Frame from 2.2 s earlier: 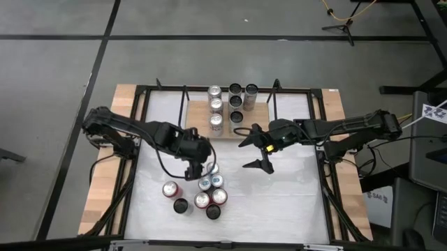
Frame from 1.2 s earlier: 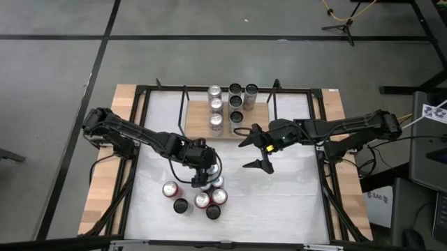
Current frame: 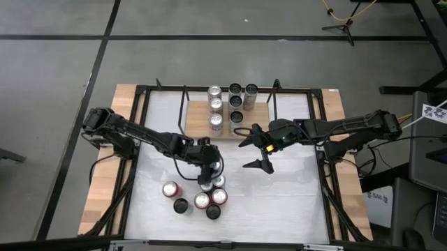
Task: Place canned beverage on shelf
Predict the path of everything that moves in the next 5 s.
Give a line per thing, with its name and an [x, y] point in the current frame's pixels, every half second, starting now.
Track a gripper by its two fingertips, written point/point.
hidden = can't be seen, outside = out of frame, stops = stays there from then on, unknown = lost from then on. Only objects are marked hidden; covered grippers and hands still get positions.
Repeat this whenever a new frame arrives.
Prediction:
light blue can: [216, 171] [219, 163] [220, 156] stops
robot's left gripper: [217, 159]/[218, 170] [224, 145]/[226, 154] [226, 148]/[225, 159] [222, 155]/[217, 165] [222, 154]/[216, 164] [222, 154]/[217, 164] [222, 154]/[217, 164] [223, 151]/[216, 165] [226, 147]/[220, 162] [210, 134]/[206, 150] [191, 125]/[190, 142]
robot's right gripper: [243, 166]/[239, 147] [242, 165]/[239, 146] [242, 165]/[239, 146] [242, 165]/[239, 146] [242, 165]/[239, 146] [242, 165]/[239, 146] [242, 165]/[239, 146] [242, 164]/[239, 146] [238, 162]/[235, 143] [237, 159]/[232, 138] [225, 166]/[221, 146]

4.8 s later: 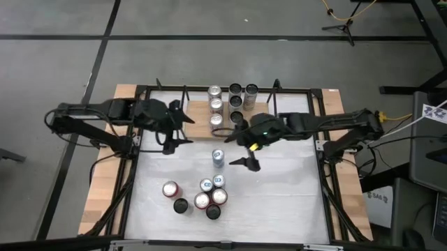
robot's left gripper: [195, 123]/[193, 141] [192, 129]/[191, 146] [195, 133]/[195, 148] [195, 129]/[198, 144] stops
robot's right gripper: [229, 163]/[225, 143] [221, 168]/[216, 149] [222, 165]/[216, 147] [222, 165]/[216, 148] [221, 166]/[213, 149] [221, 163]/[214, 147] [221, 163]/[213, 147] [221, 164]/[213, 147] [220, 161]/[215, 150] [221, 162]/[217, 152] [229, 158]/[225, 147]

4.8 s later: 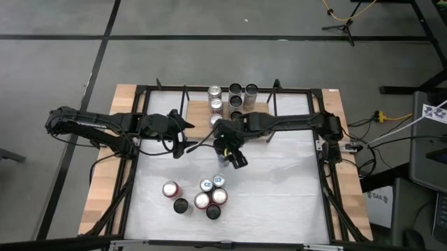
light blue can: [223, 158] [232, 155] [246, 147] [259, 137] [266, 120] [265, 106] [263, 102] stops
robot's right gripper: [224, 159]/[220, 149] [233, 155]/[229, 144] [247, 153]/[243, 142] [265, 137]/[263, 125] [268, 119]/[269, 107] [267, 105]/[268, 95] [264, 100]/[266, 91] stops

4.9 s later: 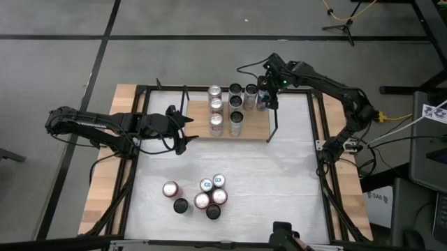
robot's left gripper: [194, 121]/[199, 136] [194, 121]/[199, 136] [194, 121]/[199, 136] [194, 121]/[199, 136] [194, 121]/[199, 136] [194, 121]/[199, 136] [199, 125]/[202, 140] [199, 143]/[199, 158] [193, 171]/[193, 186] [178, 194]/[180, 212] [178, 197]/[180, 215]
robot's right gripper: [262, 100]/[263, 91] [262, 101]/[263, 90] [262, 101]/[264, 90] [262, 101]/[263, 90] [264, 94]/[265, 82] [263, 88]/[265, 77] [251, 118]/[248, 105] [243, 139]/[239, 125] [241, 143]/[237, 129] stops

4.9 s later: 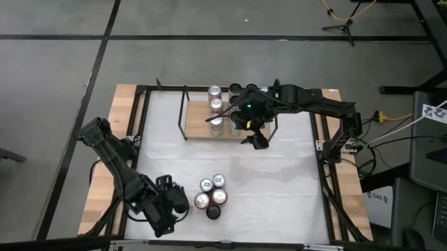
silver can with black top: [184, 207] [184, 207] [184, 207] [184, 207] [184, 207] hidden hidden hidden [195, 202] [199, 191] [211, 174]
robot's left gripper: [177, 199]/[178, 217] [179, 197]/[180, 215] [179, 196]/[181, 216] [179, 197]/[182, 219] [181, 197]/[184, 218] [182, 198]/[185, 219] [182, 198]/[185, 218] [183, 199]/[186, 215] [181, 198]/[184, 210] [178, 187]/[181, 200] [186, 160]/[188, 172]
robot's right gripper: [241, 143]/[237, 129] [241, 143]/[237, 129] [241, 143]/[237, 129] [242, 143]/[237, 129] [242, 143]/[237, 129] [242, 143]/[237, 129] [242, 143]/[237, 130] [249, 143]/[244, 130] [263, 140]/[258, 125] [269, 142]/[264, 128] [269, 147]/[266, 134]

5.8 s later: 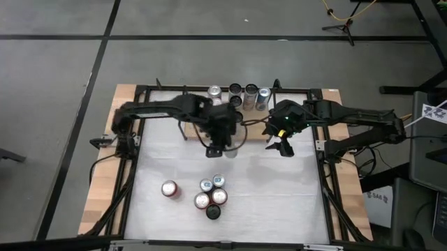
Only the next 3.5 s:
robot's left gripper: [226, 135]/[225, 147] [230, 144]/[228, 155] [231, 146]/[229, 157] [231, 145]/[229, 158] [230, 143]/[229, 159] [225, 131]/[223, 149] [201, 116]/[201, 137] [189, 119]/[192, 139]
robot's right gripper: [266, 148]/[263, 135] [265, 148]/[262, 135] [265, 148]/[262, 135] [265, 148]/[262, 135] [265, 148]/[262, 135] [258, 145]/[255, 131] [251, 141]/[248, 126] [250, 141]/[248, 125]

